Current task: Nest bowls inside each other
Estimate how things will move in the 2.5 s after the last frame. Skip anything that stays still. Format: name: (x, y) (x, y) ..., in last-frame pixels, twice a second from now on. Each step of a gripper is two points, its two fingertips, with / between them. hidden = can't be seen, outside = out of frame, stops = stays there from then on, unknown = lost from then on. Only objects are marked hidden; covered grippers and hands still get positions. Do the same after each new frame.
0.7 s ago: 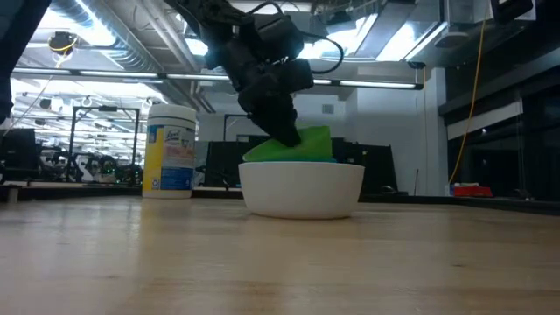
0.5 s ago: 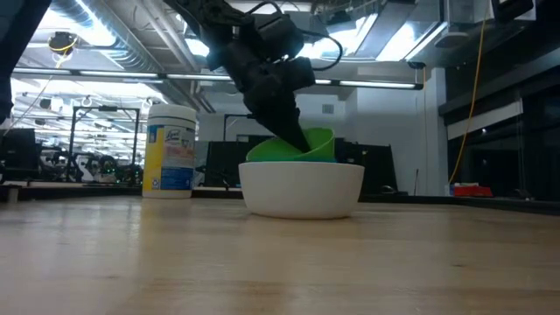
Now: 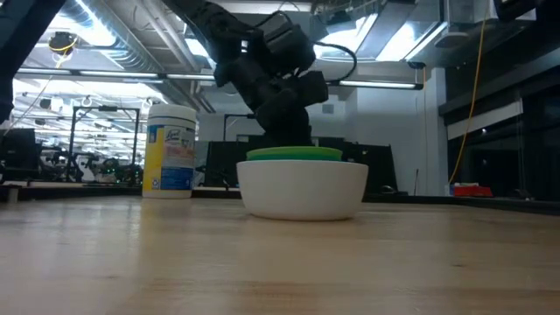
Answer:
robot's left gripper: (323, 170)/(322, 169) (320, 93)/(321, 88) (229, 43)/(227, 37) (193, 79)/(192, 74) (184, 96)/(180, 92) (159, 80)/(156, 77)
robot's right gripper: outside outside outside outside (496, 19)/(486, 25) (487, 40)/(478, 46)

